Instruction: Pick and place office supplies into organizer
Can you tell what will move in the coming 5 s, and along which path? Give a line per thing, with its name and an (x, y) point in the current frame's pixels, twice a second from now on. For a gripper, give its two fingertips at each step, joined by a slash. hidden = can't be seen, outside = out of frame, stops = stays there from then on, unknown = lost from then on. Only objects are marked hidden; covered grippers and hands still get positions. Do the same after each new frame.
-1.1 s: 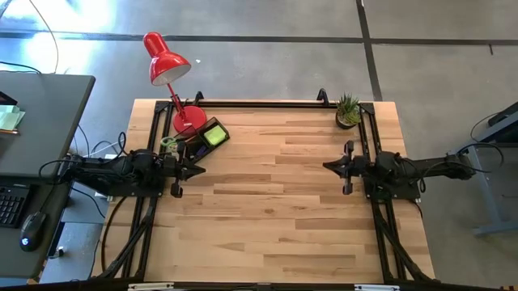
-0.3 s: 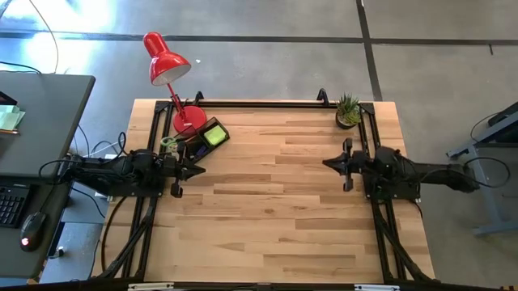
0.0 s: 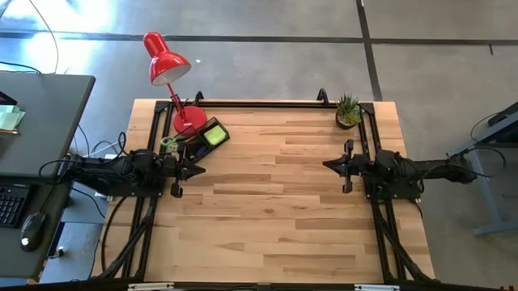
robot's right gripper: (322, 163)/(322, 163) (321, 165)/(321, 165) (321, 165)/(321, 165) (324, 152)/(324, 152) (326, 146)/(326, 146) (326, 147)/(326, 147) (322, 158)/(322, 158) (321, 167)/(321, 167) (323, 165)/(323, 165) (325, 160)/(325, 160) (325, 160)/(325, 160)

